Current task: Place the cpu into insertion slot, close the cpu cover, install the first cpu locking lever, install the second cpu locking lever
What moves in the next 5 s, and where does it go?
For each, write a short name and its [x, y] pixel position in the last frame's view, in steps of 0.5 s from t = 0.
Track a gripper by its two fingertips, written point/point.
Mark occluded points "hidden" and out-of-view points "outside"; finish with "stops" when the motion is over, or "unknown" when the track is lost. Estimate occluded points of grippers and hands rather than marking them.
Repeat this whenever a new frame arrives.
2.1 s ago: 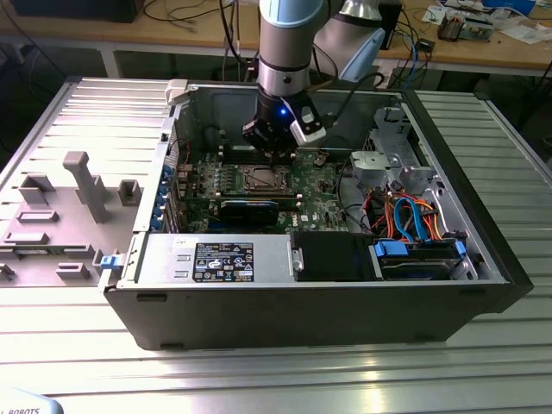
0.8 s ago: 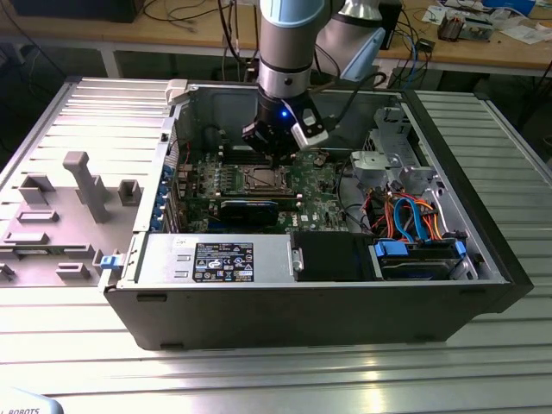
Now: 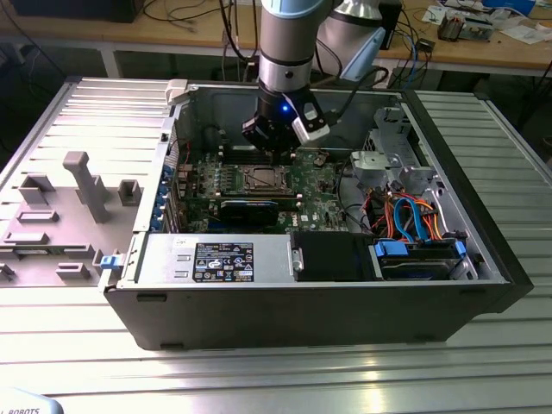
gripper: [275, 163]/[275, 163] [276, 167]/[275, 167] [276, 171]/[276, 171] [276, 168]/[276, 168] [277, 171]/[277, 171] [277, 175]/[277, 175] [276, 174]/[276, 174] [272, 177]/[272, 177] stops

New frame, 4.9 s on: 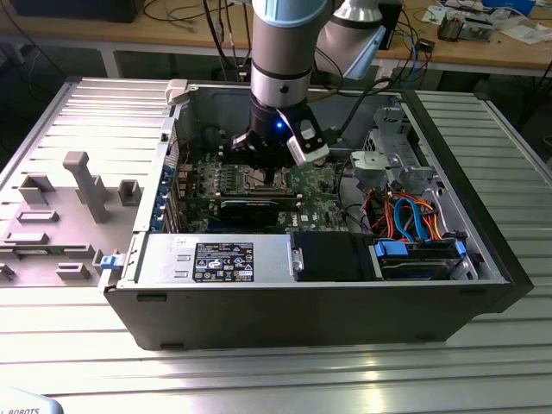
gripper: [269, 180]/[269, 180] [269, 180]/[269, 180] [263, 181]/[263, 181] [261, 182]/[260, 182] [258, 183]/[258, 183] [256, 187]/[256, 187] [254, 187]/[253, 187] [252, 191]/[251, 191] [250, 190]/[249, 190] [245, 190]/[245, 190] [243, 191]/[243, 191]

